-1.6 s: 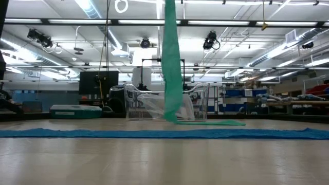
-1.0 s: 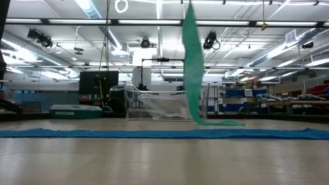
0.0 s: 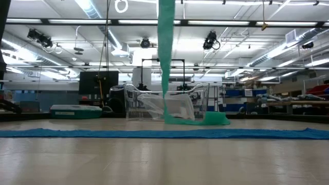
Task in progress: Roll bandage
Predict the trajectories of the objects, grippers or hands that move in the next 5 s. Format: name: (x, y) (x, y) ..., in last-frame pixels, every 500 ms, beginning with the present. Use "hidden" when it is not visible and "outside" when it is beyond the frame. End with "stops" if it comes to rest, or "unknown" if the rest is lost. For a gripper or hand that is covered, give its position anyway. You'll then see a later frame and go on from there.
green bandage strip: (167, 73) (164, 74) (162, 76) (163, 79) (170, 86) (174, 87) (180, 90) (179, 82) (180, 72) (185, 67) (185, 66)

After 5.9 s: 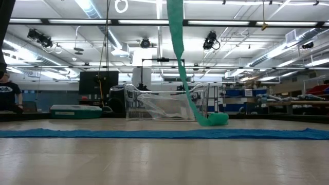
green bandage strip: (181, 68) (180, 71) (181, 68) (210, 74) (205, 82) (200, 90) (199, 91) (202, 91) (203, 89) (202, 87) (200, 87)

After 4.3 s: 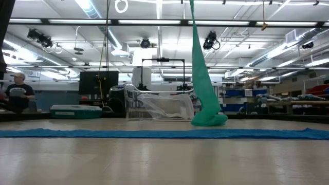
green bandage strip: (203, 87) (201, 87) (200, 86) (200, 84) (199, 82) (200, 82) (197, 70) (197, 68) (189, 62) (183, 62) (172, 69)

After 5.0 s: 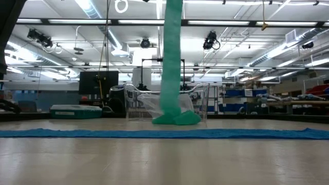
green bandage strip: (171, 70) (166, 70) (166, 71) (170, 70) (174, 69) (185, 70) (172, 66) (170, 71) (160, 68) (159, 67) (164, 67)

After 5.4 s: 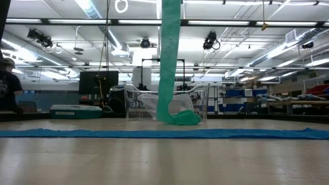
green bandage strip: (169, 68) (172, 67) (175, 65) (179, 64) (178, 65) (182, 63) (176, 70) (178, 66) (180, 65) stops

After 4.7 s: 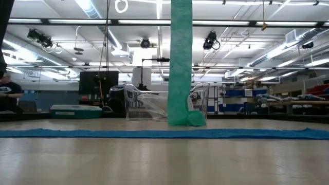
green bandage strip: (181, 66) (180, 65) (180, 65) (176, 65) (184, 64) (187, 65) (190, 65) (191, 65) (187, 66) (184, 67) (184, 67)

